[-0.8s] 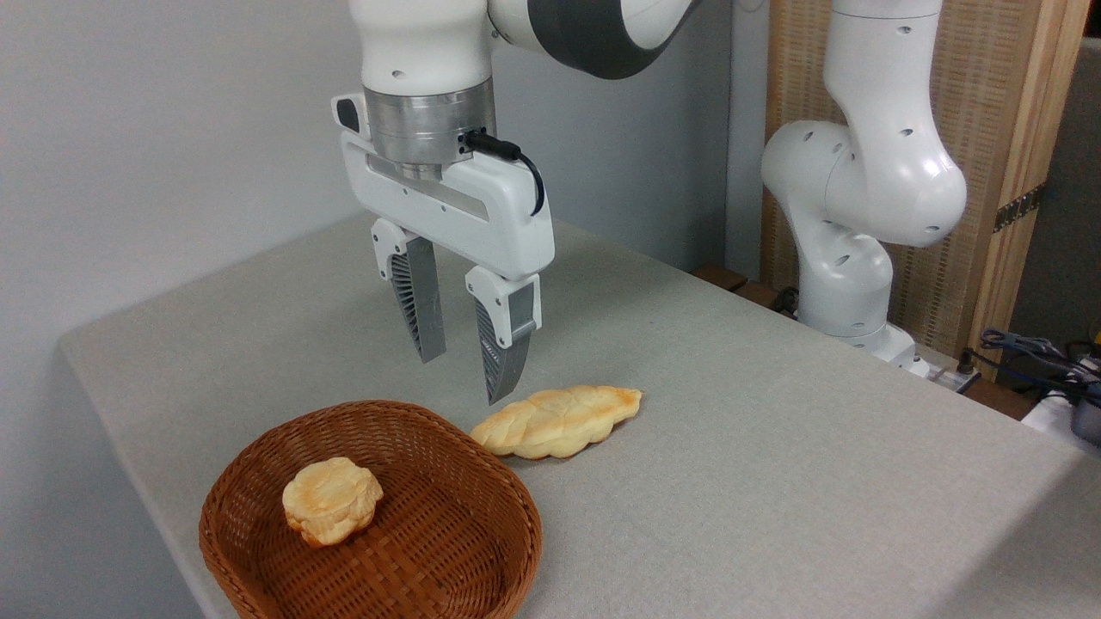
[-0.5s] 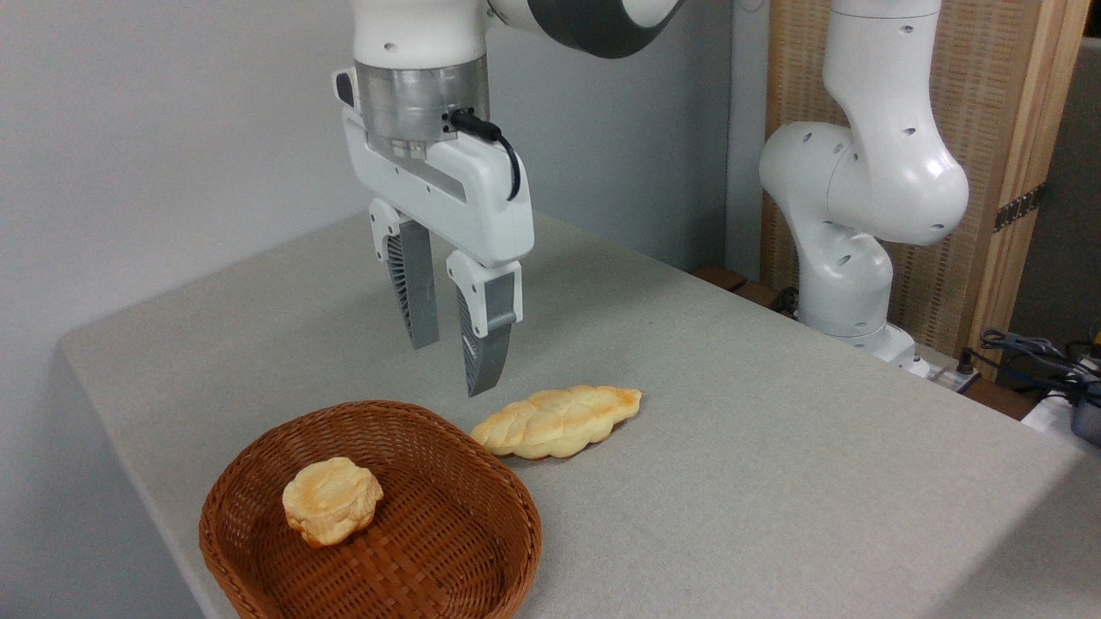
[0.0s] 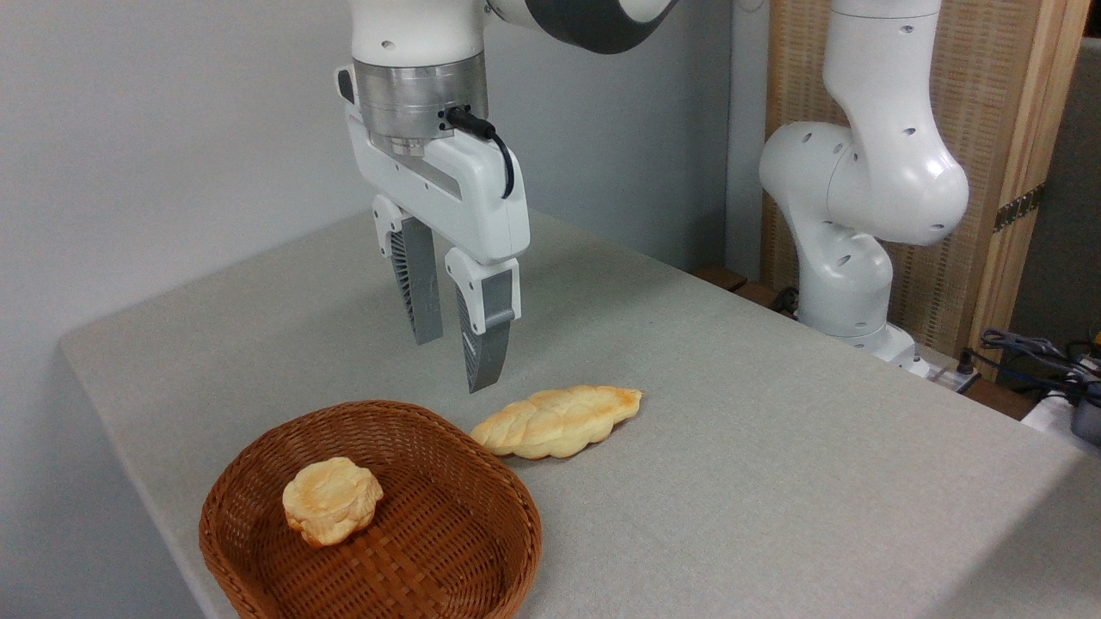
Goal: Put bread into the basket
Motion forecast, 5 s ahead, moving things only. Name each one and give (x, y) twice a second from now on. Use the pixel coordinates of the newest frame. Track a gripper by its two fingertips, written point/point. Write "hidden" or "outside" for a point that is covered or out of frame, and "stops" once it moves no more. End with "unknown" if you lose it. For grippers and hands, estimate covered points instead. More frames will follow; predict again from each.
long braided bread: (556, 421) (556, 421) (556, 421) (556, 421) (555, 421) (554, 420) (553, 420) (542, 400) (485, 381) (394, 423) (362, 501)
robot gripper: (428, 340)/(480, 390) (465, 337)/(520, 383) (494, 357)/(541, 403) (523, 377)/(562, 422) (538, 397)/(573, 441) (538, 414)/(568, 450) (541, 421)/(564, 446) (532, 396)/(550, 419) (477, 368)/(495, 392) (387, 404)/(413, 434) (342, 442)/(380, 486)

